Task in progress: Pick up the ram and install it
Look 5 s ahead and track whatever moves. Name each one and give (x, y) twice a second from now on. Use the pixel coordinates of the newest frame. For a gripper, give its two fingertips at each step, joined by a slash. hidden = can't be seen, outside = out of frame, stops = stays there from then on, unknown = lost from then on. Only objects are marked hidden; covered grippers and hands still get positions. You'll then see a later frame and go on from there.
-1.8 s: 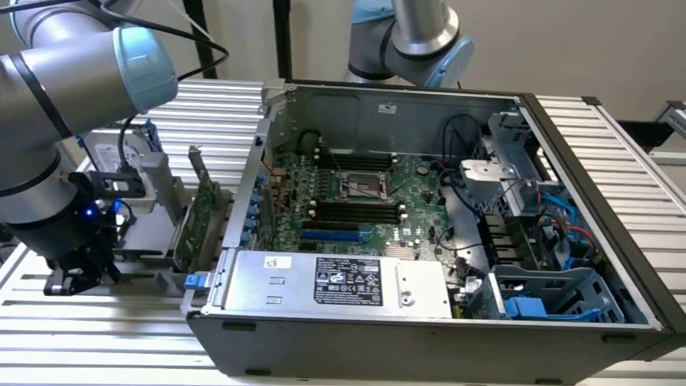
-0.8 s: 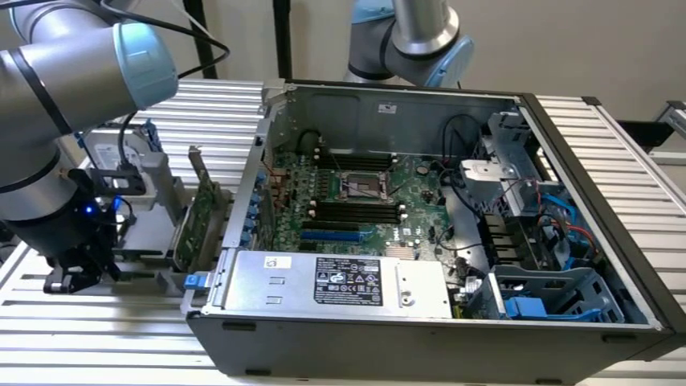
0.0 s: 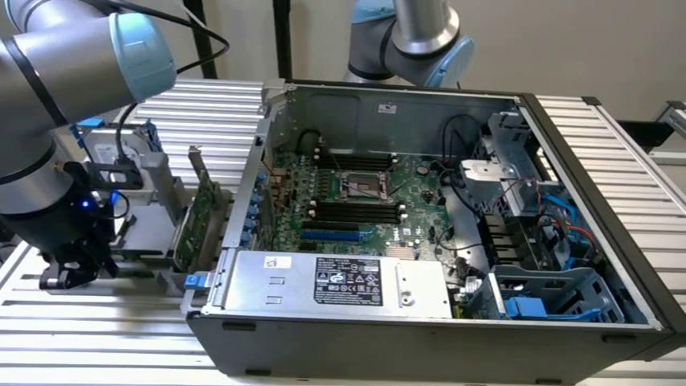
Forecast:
green RAM stick: (100, 274) (94, 269) (88, 263) (83, 253) (79, 243) (76, 232) (83, 220) (97, 209) (113, 199) (132, 195) (152, 192)
gripper: (107, 274)/(107, 274) (105, 271)/(105, 271) (100, 264)/(100, 264) (93, 255)/(93, 255) (86, 245)/(86, 245) (83, 234)/(83, 234) (88, 222)/(88, 222) (102, 211)/(102, 211) (117, 200)/(117, 200) (134, 192)/(134, 192) (155, 188)/(155, 188)

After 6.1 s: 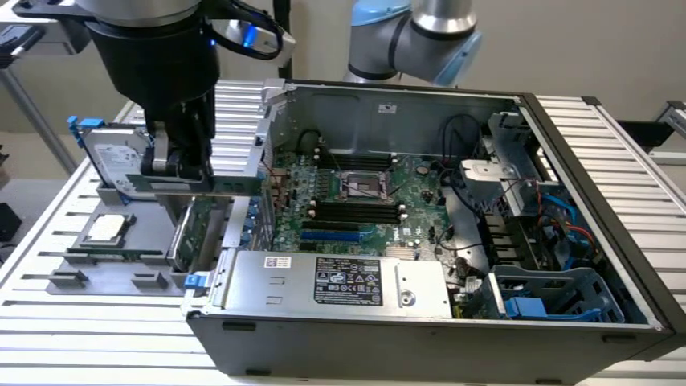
green RAM stick: (194, 184) (216, 184) (239, 184) (262, 184) (285, 184) (304, 182) (322, 180) (340, 177) (349, 171) (352, 163) (354, 155)
gripper: (203, 186)/(203, 186) (225, 186)/(225, 186) (247, 186)/(247, 186) (270, 186)/(270, 186) (292, 186)/(292, 186) (314, 185)/(314, 185) (335, 185)/(335, 185) (350, 181)/(350, 181) (355, 172)/(355, 172) (358, 163)/(358, 163) (361, 156)/(361, 156)

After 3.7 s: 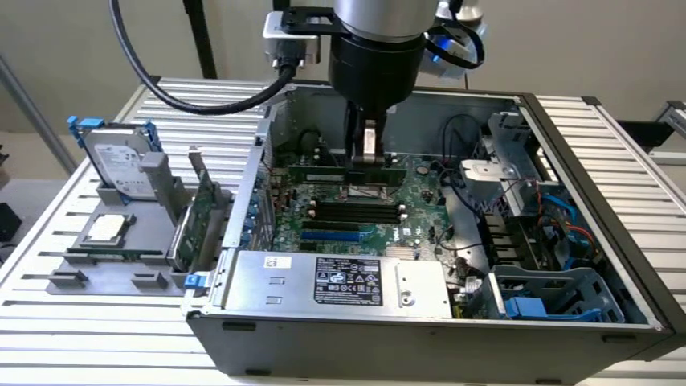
green RAM stick: (347, 176) (350, 168) (353, 160) (355, 152) stops
gripper: (353, 178)/(353, 178) (356, 168)/(356, 168) (359, 160)/(359, 160) (361, 153)/(361, 153) (361, 148)/(361, 148) (363, 151)/(363, 151) stops

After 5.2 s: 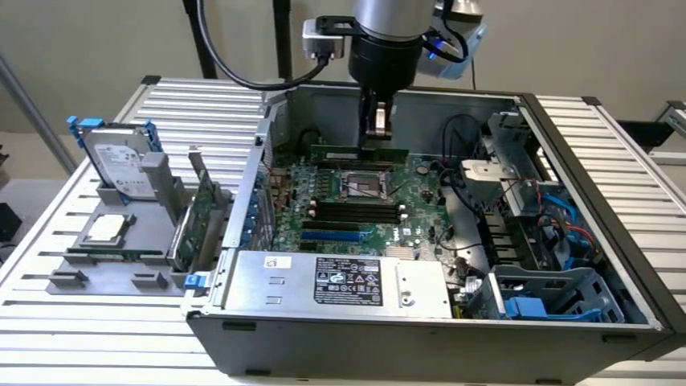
green RAM stick: (359, 154) (360, 159) (360, 162) (360, 166) (361, 171) (361, 174) (360, 179) (360, 184) (359, 189) (359, 193) (358, 198)
gripper: (364, 155)/(364, 155) (364, 159)/(364, 159) (364, 163)/(364, 163) (365, 167)/(365, 167) (366, 171)/(366, 171) (365, 176)/(365, 176) (365, 180)/(365, 180) (364, 185)/(364, 185) (363, 189)/(363, 189) (363, 194)/(363, 194) (362, 198)/(362, 198)

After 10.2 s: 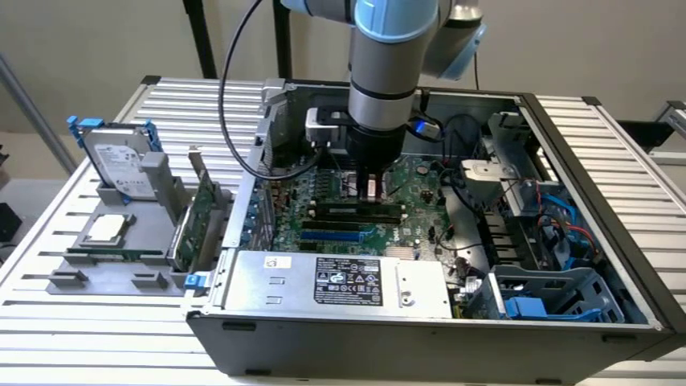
gripper: (362, 211)/(362, 211) (362, 211)/(362, 211) (362, 187)/(364, 228) (362, 184)/(364, 225) (363, 177)/(365, 218) (363, 202)/(363, 202) stops

